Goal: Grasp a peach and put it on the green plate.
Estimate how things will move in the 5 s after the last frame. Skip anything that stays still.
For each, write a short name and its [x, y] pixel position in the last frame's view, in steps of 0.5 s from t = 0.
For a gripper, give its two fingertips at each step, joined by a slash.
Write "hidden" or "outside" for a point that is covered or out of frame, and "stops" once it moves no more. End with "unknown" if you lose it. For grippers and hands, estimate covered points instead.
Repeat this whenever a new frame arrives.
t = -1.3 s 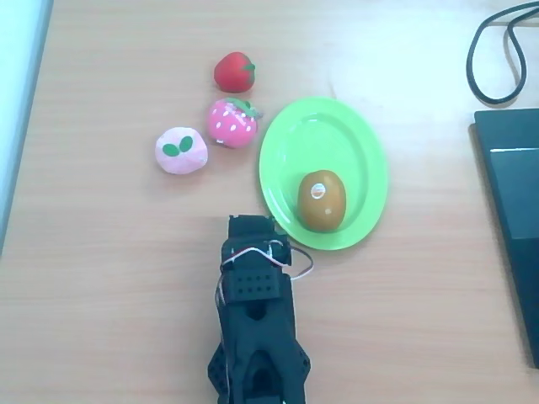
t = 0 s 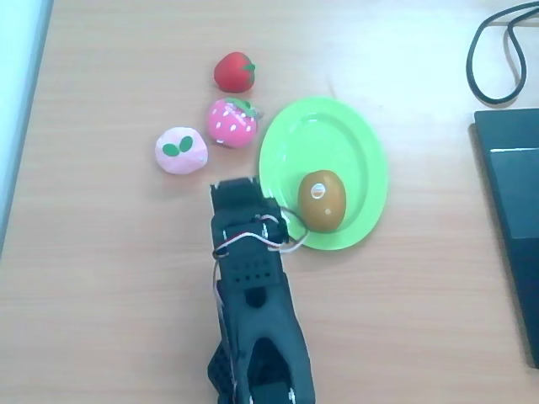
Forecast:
pale pink plush peach: [181, 151] [181, 151] [181, 151] [181, 151] [181, 151] [181, 151] [181, 151] [181, 149] [182, 142] [184, 135] [184, 129]
black robot gripper: [242, 221]/[240, 213] [227, 187]/[225, 177] [215, 160]/[211, 144] [213, 161]/[205, 125] [207, 162]/[197, 121] [200, 163]/[190, 118] [195, 165]/[184, 120] [190, 164]/[180, 121] [190, 157]/[180, 118] [190, 150]/[181, 115] [201, 141]/[194, 109]

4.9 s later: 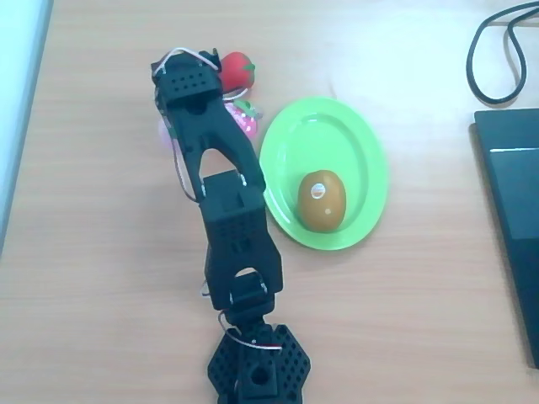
pale pink plush peach: [184, 129] hidden [307, 118] [312, 131] [312, 135] [309, 132] stops
black robot gripper: [190, 145]/[182, 113] [243, 128]/[242, 96] [301, 133]/[308, 102] [311, 142]/[323, 106] [294, 154]/[302, 115] [257, 167]/[257, 126] [237, 216]/[232, 190] [237, 243]/[234, 232] [240, 250]/[238, 242] [243, 254]/[240, 246] [245, 258]/[243, 250]

